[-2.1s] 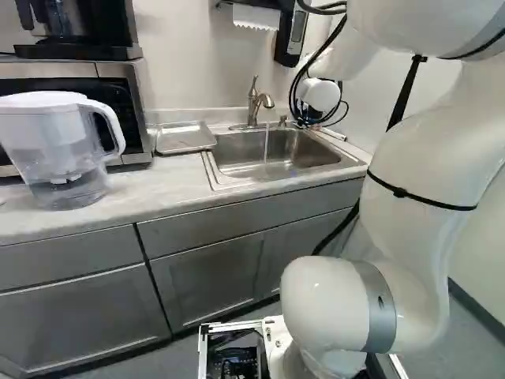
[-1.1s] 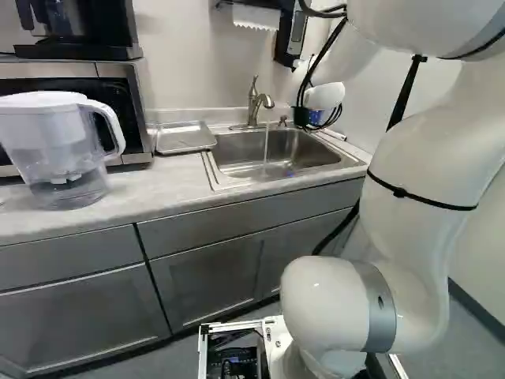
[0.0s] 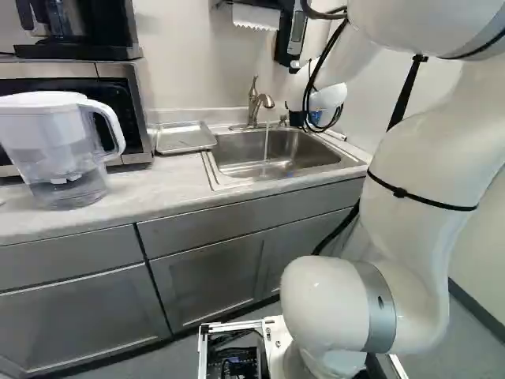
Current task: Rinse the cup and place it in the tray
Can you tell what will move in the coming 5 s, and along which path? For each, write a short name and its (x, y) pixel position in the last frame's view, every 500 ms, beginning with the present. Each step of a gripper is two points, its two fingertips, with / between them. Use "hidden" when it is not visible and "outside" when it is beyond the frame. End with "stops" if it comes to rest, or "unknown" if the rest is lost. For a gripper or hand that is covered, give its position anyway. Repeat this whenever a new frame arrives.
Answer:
dark blue cup: (297, 109) (296, 111) (294, 117) (292, 124) (290, 128) (287, 131) (285, 132) (280, 132) (273, 132) stops
robot gripper: (288, 104)/(306, 105) (286, 107)/(305, 107) (284, 113)/(303, 113) (282, 121)/(301, 121) (280, 125)/(299, 125) (277, 128)/(296, 128) (275, 129)/(294, 129) (270, 130)/(289, 130) (264, 130)/(282, 130) (259, 130)/(279, 130) (259, 130)/(279, 130)

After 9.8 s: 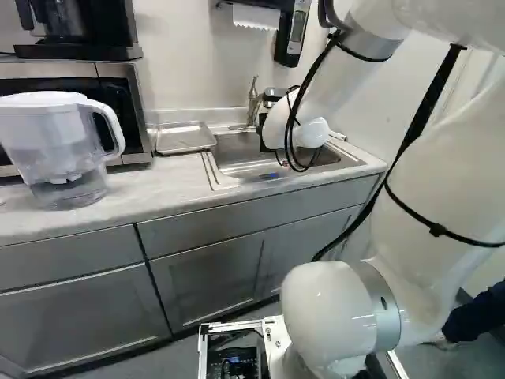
dark blue cup: (269, 132) (269, 132) (261, 132) (250, 133) (246, 124) (242, 116) (238, 107) (233, 104) (229, 100) stops
robot gripper: (259, 130)/(279, 130) (259, 130)/(279, 130) (252, 130)/(271, 130) (241, 131)/(260, 131) (236, 123)/(256, 123) (232, 114)/(252, 114) (228, 106)/(249, 106) (224, 101)/(244, 102) (220, 96)/(240, 98) (220, 93)/(238, 101) (221, 91)/(237, 104)

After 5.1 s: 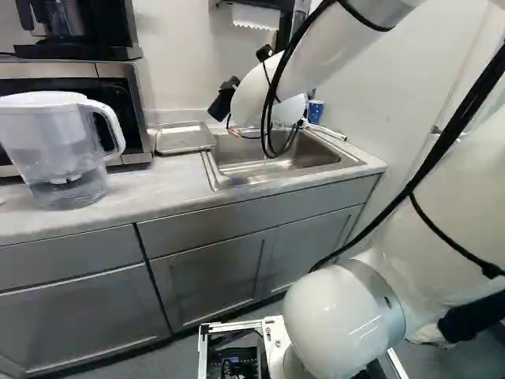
robot gripper: (221, 91)/(237, 104) (223, 88)/(234, 106) (225, 87)/(231, 107) (227, 86)/(229, 107) (229, 86)/(226, 107) (231, 87)/(223, 106) (232, 88)/(223, 106) (231, 87)/(224, 106) (229, 86)/(227, 106) (226, 86)/(230, 107) (224, 87)/(233, 106)

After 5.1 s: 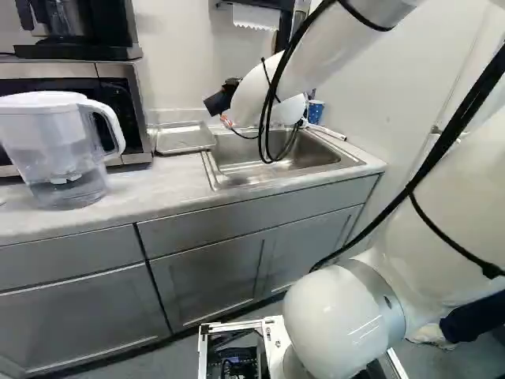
dark blue cup: (225, 99) (226, 100) (226, 100) (228, 100) (230, 100) (221, 99) (213, 99) (203, 100) (194, 102) (187, 105) (184, 112)
robot gripper: (223, 88)/(234, 106) (221, 90)/(236, 104) (220, 92)/(238, 103) (219, 94)/(239, 100) (219, 96)/(240, 97) (211, 96)/(232, 96) (203, 97)/(224, 96) (194, 99)/(215, 98) (185, 101)/(205, 99) (178, 104)/(198, 103) (175, 111)/(195, 109)

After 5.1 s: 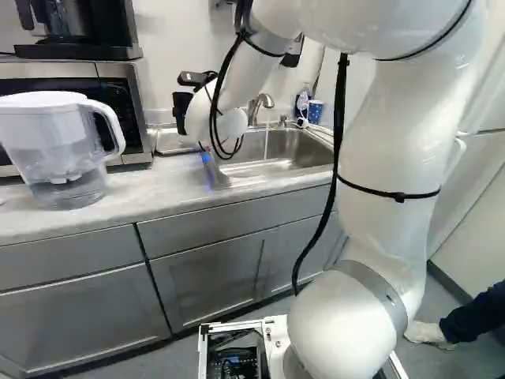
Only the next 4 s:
robot gripper: (174, 112)/(195, 111) (174, 117)/(194, 115) (174, 120)/(193, 118) (166, 120)/(201, 118) (165, 115)/(202, 112) (164, 107)/(202, 106) (166, 102)/(204, 100) (170, 97)/(208, 96) (174, 92)/(212, 92)

